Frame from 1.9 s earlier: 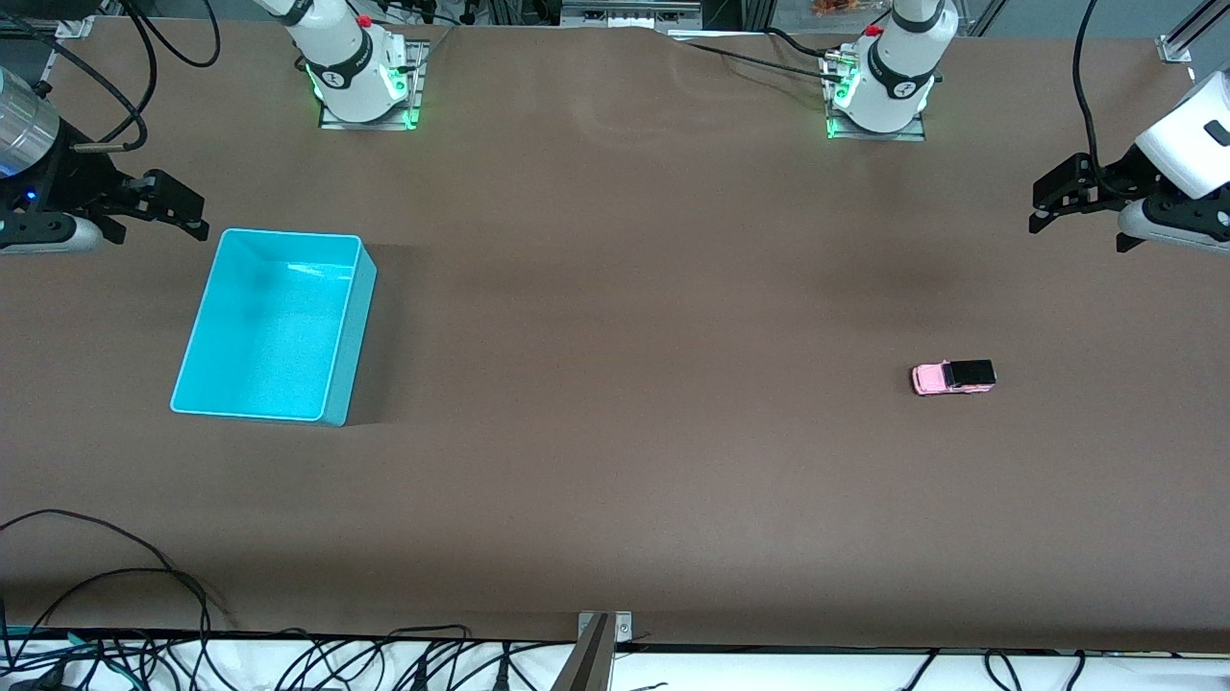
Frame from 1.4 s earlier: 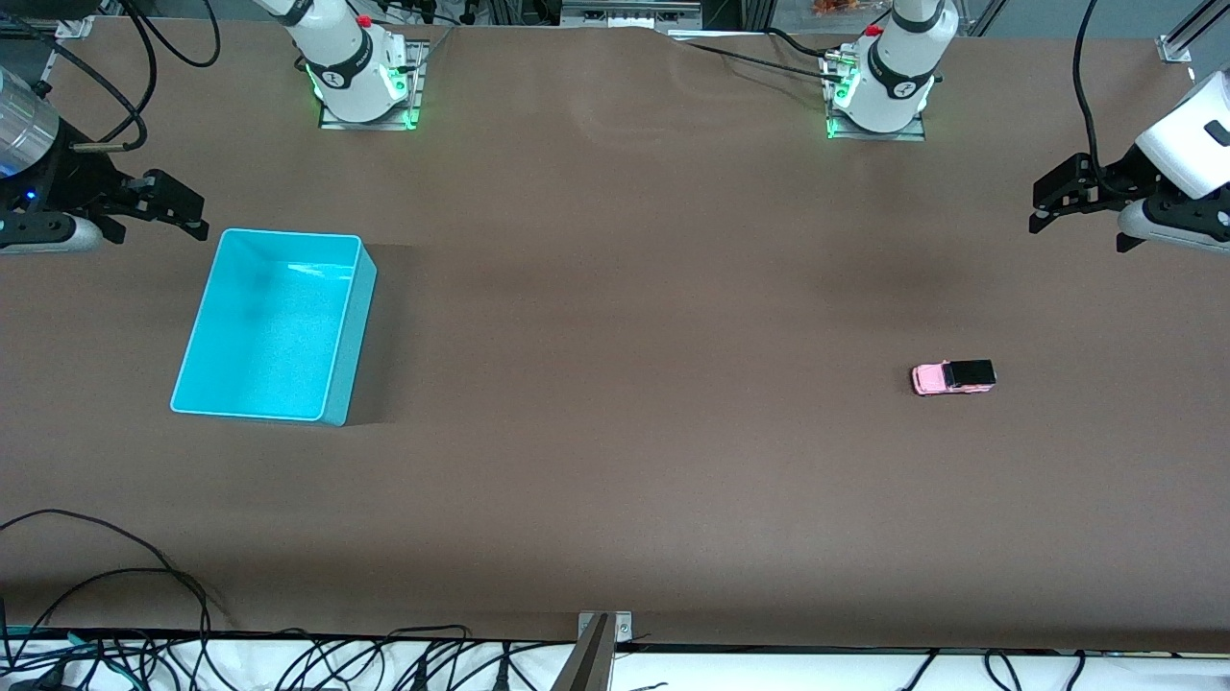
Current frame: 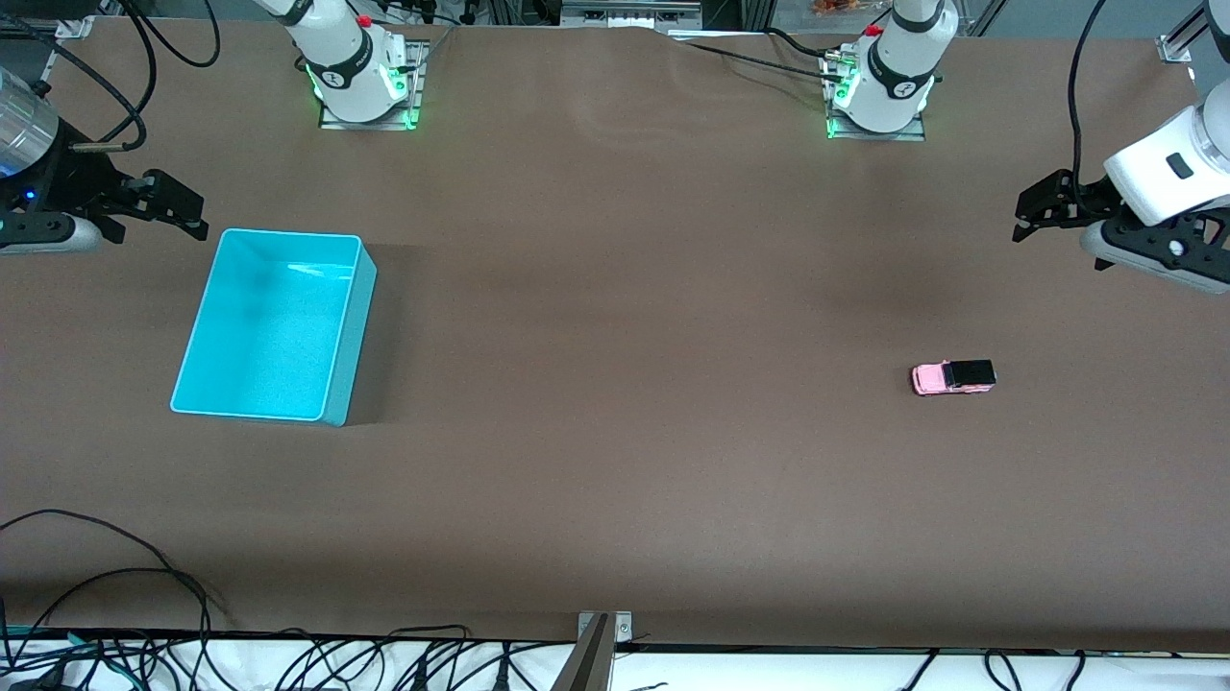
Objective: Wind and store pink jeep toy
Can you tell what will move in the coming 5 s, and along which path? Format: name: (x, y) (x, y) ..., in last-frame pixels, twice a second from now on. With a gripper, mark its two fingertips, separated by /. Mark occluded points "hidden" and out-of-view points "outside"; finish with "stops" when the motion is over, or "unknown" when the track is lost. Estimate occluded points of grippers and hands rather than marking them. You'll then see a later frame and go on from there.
pink toy jeep: (953, 376) (953, 376) (953, 376) (953, 376) (953, 376) (953, 376) (953, 376) (953, 376) (957, 376) (965, 374) (985, 374)
robot's left gripper: (1019, 234)/(1094, 261) (1021, 250)/(1080, 299) (1030, 307)/(1070, 367) (997, 351)/(1024, 407) (979, 372)/(994, 424) (959, 351)/(971, 400) (958, 350)/(966, 393) (960, 362)/(963, 387) (960, 362)/(963, 387) (973, 362)/(975, 387) (994, 362)/(997, 387)

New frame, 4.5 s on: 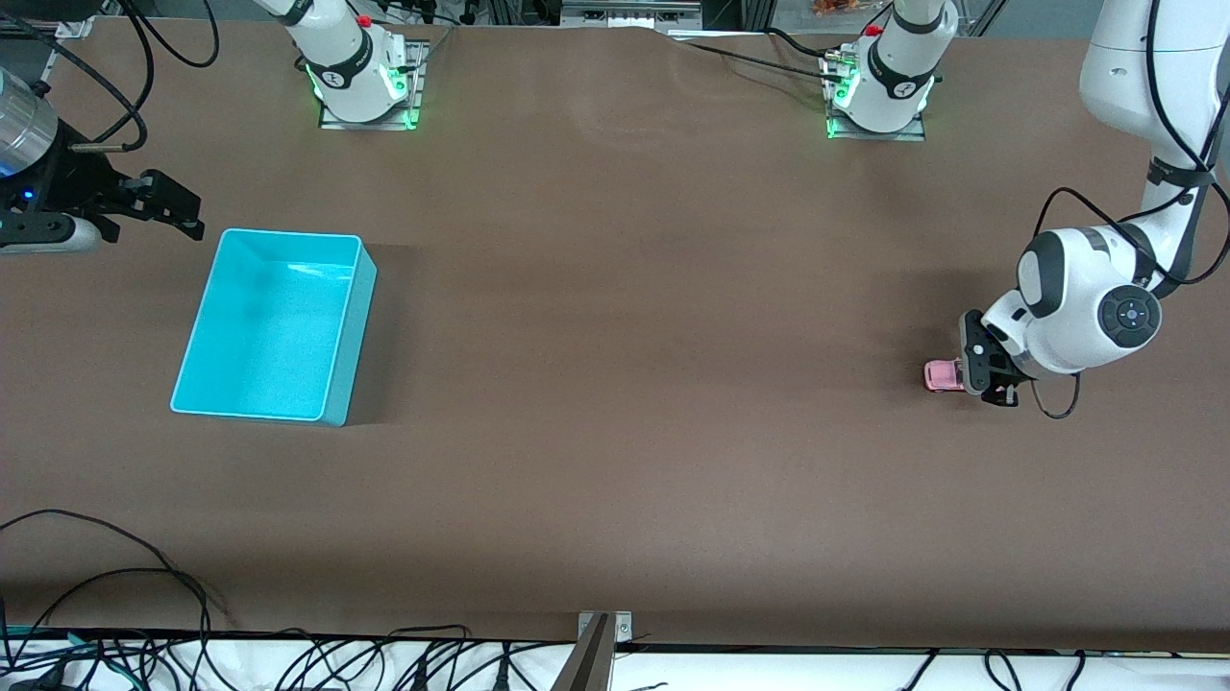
pink toy jeep: (965, 374) (985, 374) (1007, 374) (1025, 374) (1031, 374) (1029, 374) (1003, 374) (947, 370) (885, 368) (821, 365) (763, 361)
robot's left gripper: (973, 362)/(975, 387) (994, 362)/(997, 387) (1017, 362)/(1019, 387) (1036, 361)/(1039, 387) (1041, 361)/(1044, 386) (1041, 360)/(1044, 387) (1052, 353)/(1058, 402) (1059, 350)/(1066, 401) (1068, 347)/(1082, 402) (1055, 328)/(1079, 384) (1020, 304)/(1056, 360)

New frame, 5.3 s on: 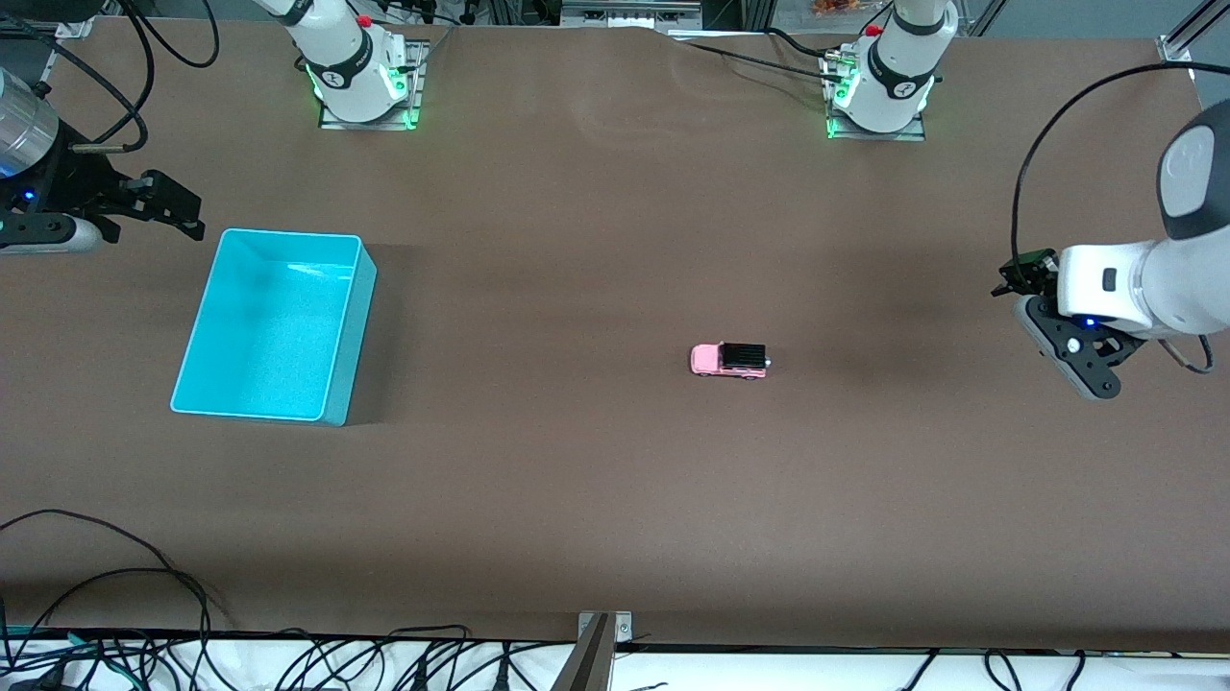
pink toy jeep: (730, 359) (706, 358) (682, 357) (673, 357) (673, 357) (673, 357) (673, 357) (673, 357) (667, 365) (628, 367) (539, 359)
robot's left gripper: (1000, 291)/(1045, 345) (985, 267)/(1051, 308) (994, 270)/(1071, 292) (1002, 249)/(1075, 261) (1006, 250)/(1079, 260) (1030, 261)/(1103, 268) (1046, 266)/(1120, 271) (1049, 266)/(1123, 271) stops
robot's right gripper: (120, 235)/(197, 233) (154, 221)/(230, 215) (361, 241)/(427, 213) (543, 266)/(589, 222) (631, 316)/(654, 270) (651, 354)/(671, 310) (661, 376)/(679, 335) (665, 378)/(681, 341) (670, 379)/(680, 356) (654, 385)/(668, 360) (565, 358)/(590, 330)

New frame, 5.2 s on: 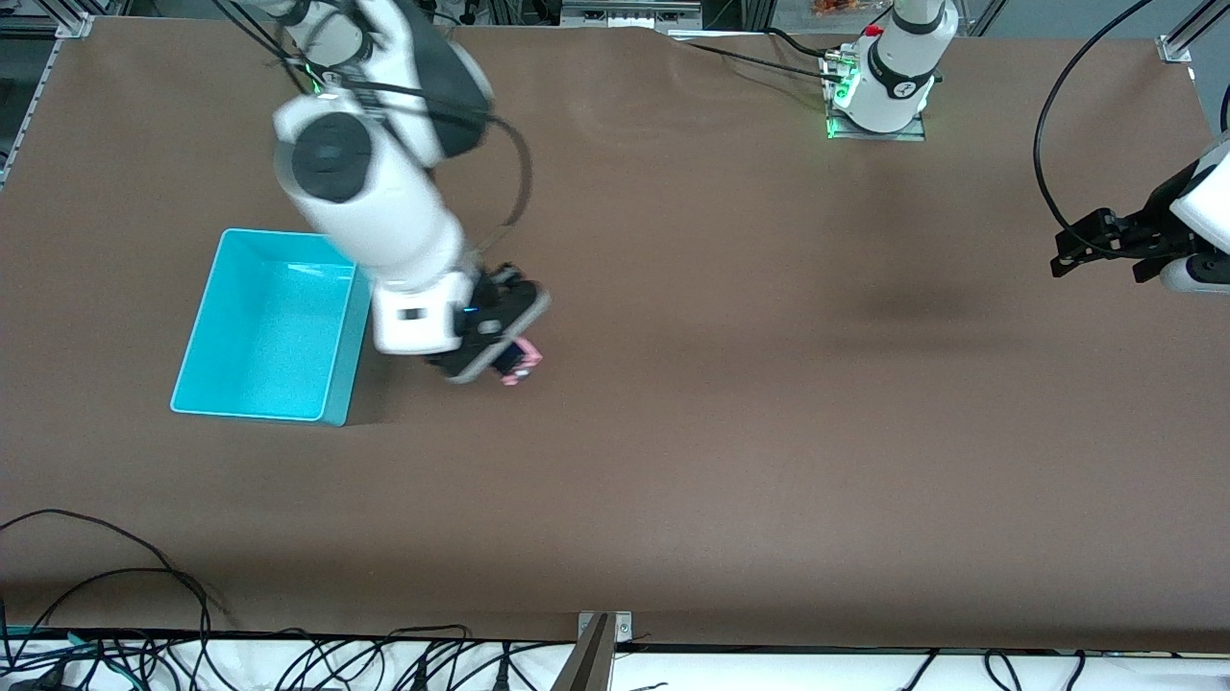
pink toy jeep: (504, 355) (395, 321) (287, 287) (273, 283) (284, 286) (294, 289) stops
robot's right gripper: (479, 359)/(509, 331) (315, 346)/(342, 315) (268, 301)/(280, 266) (260, 298)/(264, 266) (289, 301)/(292, 272) (299, 301)/(300, 273) (296, 313)/(299, 265) (272, 338)/(286, 286) (237, 325)/(275, 276) (157, 270)/(222, 248) (87, 246)/(167, 243)

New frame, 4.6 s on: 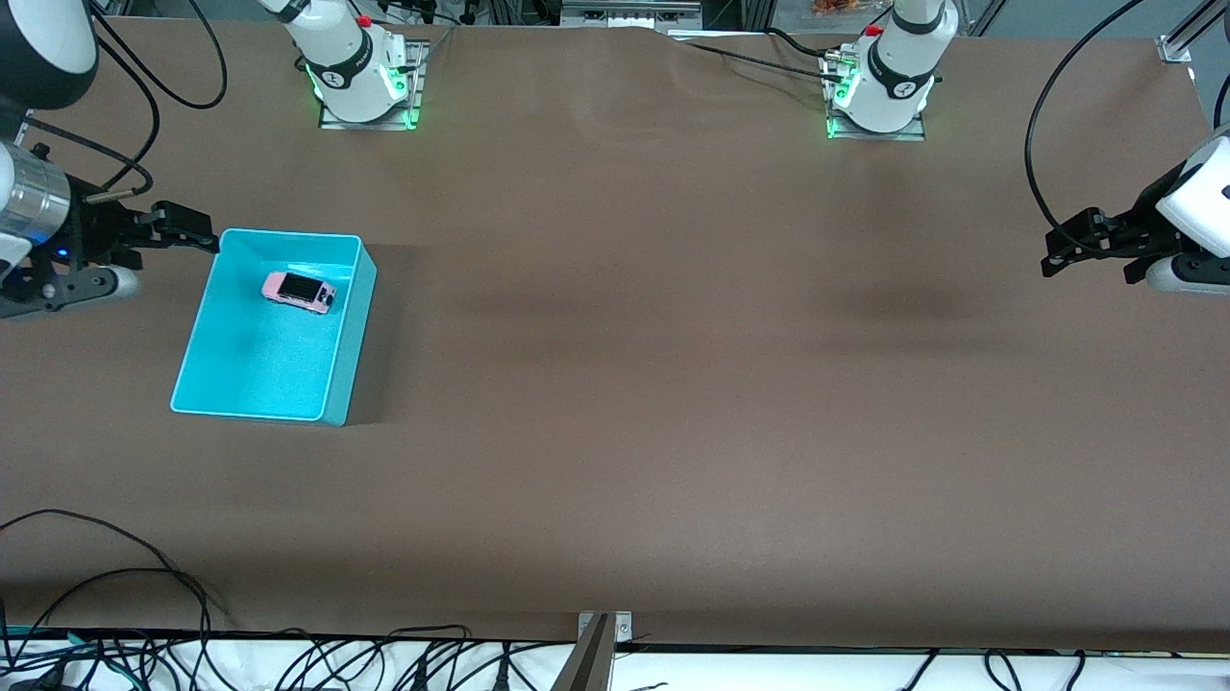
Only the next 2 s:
robot's right gripper: (142, 260)/(212, 245) (79, 238)/(160, 235) stops

